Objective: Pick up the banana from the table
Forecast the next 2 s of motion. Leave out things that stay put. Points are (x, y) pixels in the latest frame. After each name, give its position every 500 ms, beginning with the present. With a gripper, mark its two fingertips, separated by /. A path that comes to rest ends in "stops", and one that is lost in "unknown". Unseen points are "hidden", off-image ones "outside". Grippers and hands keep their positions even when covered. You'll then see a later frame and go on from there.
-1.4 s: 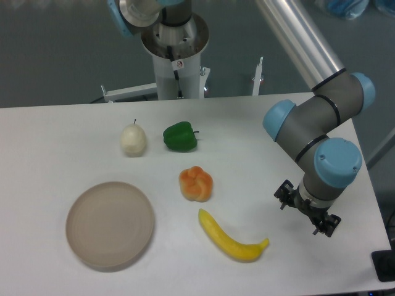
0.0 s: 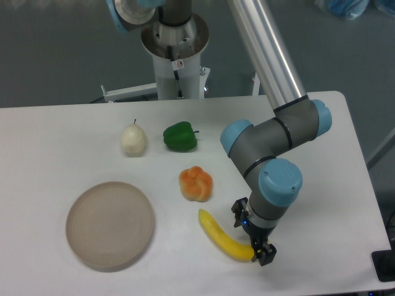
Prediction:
yellow banana: (231, 240) (230, 240) (225, 239) (236, 225) (267, 213)
gripper: (254, 258)/(238, 226) (251, 266)/(238, 235) (246, 256)/(242, 245) (262, 235)/(256, 224) (300, 220)/(292, 210)

